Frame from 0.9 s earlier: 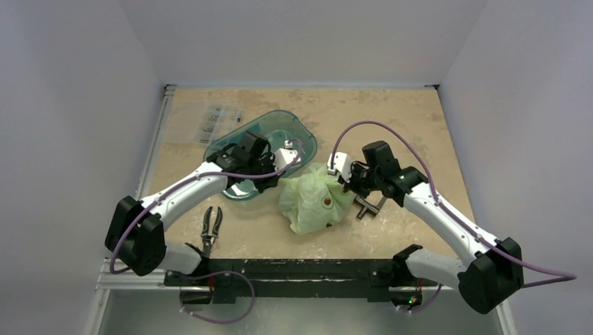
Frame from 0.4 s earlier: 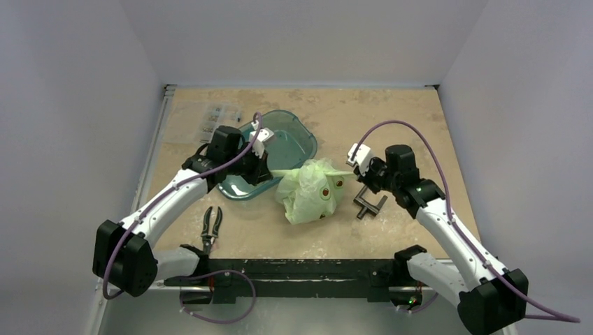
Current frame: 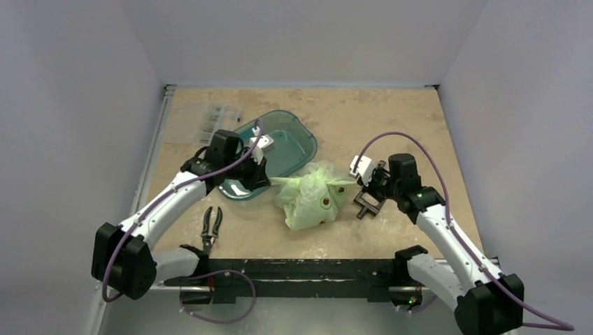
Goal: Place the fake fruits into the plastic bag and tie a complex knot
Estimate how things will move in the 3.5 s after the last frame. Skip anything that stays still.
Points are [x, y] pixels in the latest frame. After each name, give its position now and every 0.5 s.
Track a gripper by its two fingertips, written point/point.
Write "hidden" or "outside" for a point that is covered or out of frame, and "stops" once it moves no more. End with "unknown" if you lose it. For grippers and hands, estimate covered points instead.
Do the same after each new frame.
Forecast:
light green plastic bag: [312, 195] [313, 200] [315, 198] [314, 203] [314, 206] stops
robot's left gripper: [268, 183]/[268, 183] [263, 188]/[263, 188] [260, 183]/[260, 183] [260, 177]/[260, 177] [259, 201]/[259, 201] [259, 159]/[268, 184] [216, 108]/[237, 114] [162, 134]/[185, 126]
robot's right gripper: [364, 185]/[364, 185] [367, 191]/[367, 191] [374, 185]/[374, 185] [376, 175]/[376, 175] [374, 201]/[374, 200] [367, 170]/[379, 145] [372, 111]/[391, 105] [401, 128]/[422, 126]

